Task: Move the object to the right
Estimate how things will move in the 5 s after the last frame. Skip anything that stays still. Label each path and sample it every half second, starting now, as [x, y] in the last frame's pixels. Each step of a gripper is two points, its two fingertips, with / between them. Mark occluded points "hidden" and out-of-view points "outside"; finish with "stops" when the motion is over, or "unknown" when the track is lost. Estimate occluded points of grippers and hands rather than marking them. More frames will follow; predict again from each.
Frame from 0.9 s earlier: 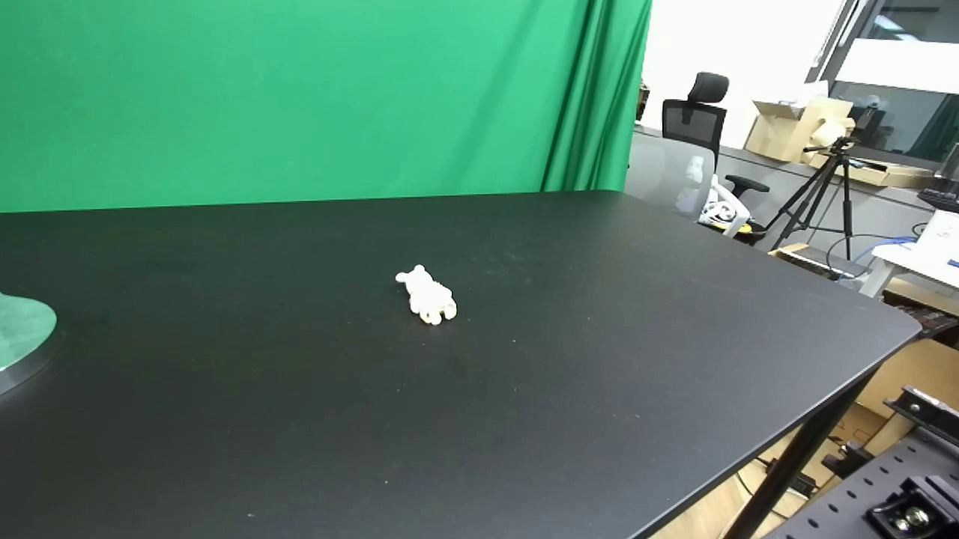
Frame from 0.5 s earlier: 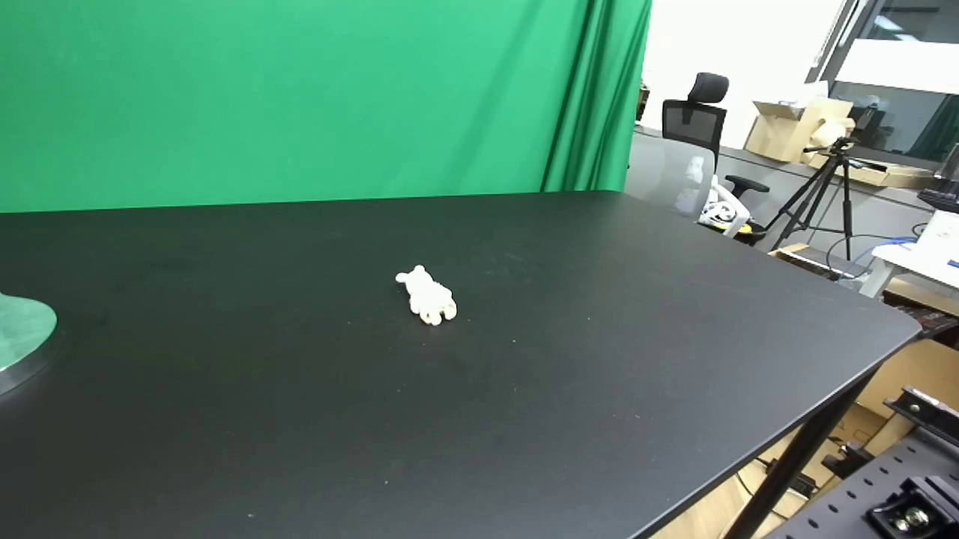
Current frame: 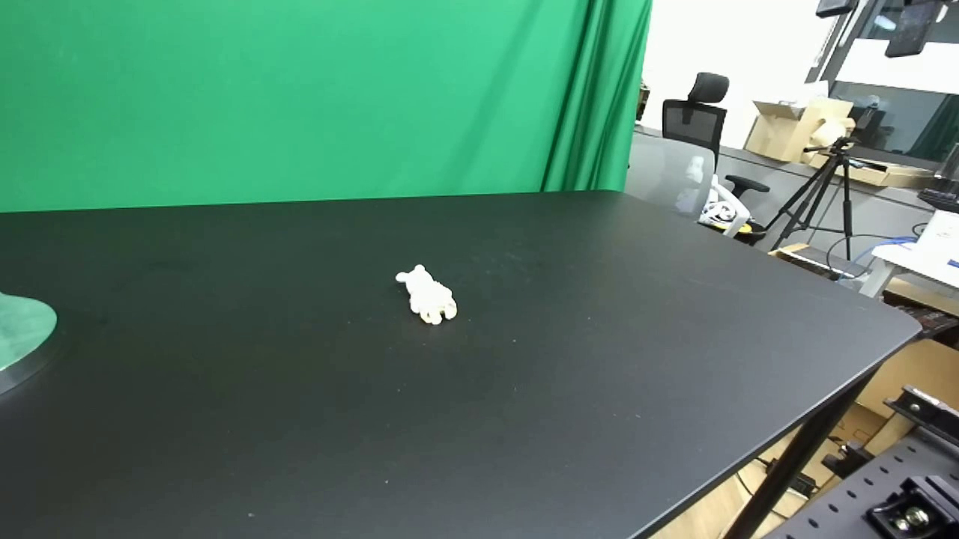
gripper: [899, 50]/[838, 12] [904, 46]/[843, 7] [902, 49]/[842, 10] [848, 76]/[794, 60] [741, 127]/[687, 124] [674, 179]/[615, 176] [669, 182]/[612, 181] [597, 230]/[539, 237] [526, 243]/[471, 256] [472, 259]/[415, 273] [463, 281]/[405, 295]

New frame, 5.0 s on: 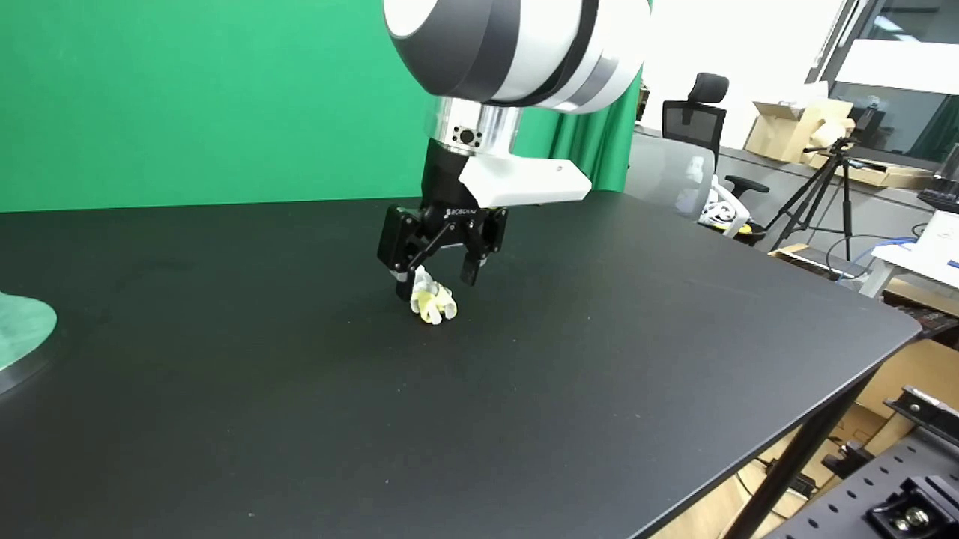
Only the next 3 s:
small white plush toy: [429, 296] [427, 296] [448, 269] [491, 250] [558, 253] [578, 272] [597, 291]
gripper: [463, 281]/[405, 295] [451, 301]/[421, 308] [449, 288]/[424, 293] [512, 248]/[488, 250] [591, 265]/[568, 266] [623, 287]/[600, 289] [636, 291]/[594, 296]

